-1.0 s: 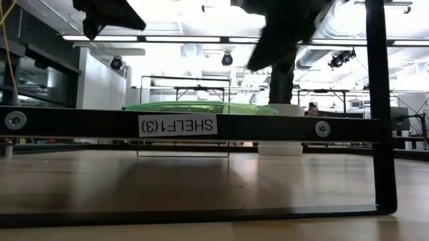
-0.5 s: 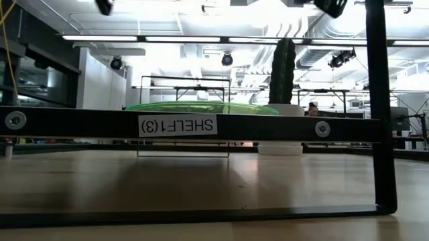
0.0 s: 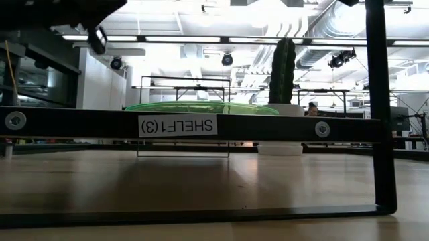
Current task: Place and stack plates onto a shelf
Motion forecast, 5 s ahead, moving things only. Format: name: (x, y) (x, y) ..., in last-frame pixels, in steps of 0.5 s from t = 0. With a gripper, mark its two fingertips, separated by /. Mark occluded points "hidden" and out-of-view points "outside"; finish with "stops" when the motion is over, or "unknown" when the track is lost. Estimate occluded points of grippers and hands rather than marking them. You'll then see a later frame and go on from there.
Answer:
robot's left gripper: outside (112, 40)/(112, 40) (111, 38)/(111, 38) (112, 42)/(112, 42) (112, 42)/(112, 42) (111, 50)/(111, 50) (110, 57)/(110, 57) (106, 90)/(106, 90) (107, 91)/(107, 91) (114, 66)/(114, 66) (96, 46)/(96, 46)
robot's right gripper: outside outside outside outside (356, 37)/(356, 37) (344, 61)/(344, 61) (336, 72)/(336, 72) stops

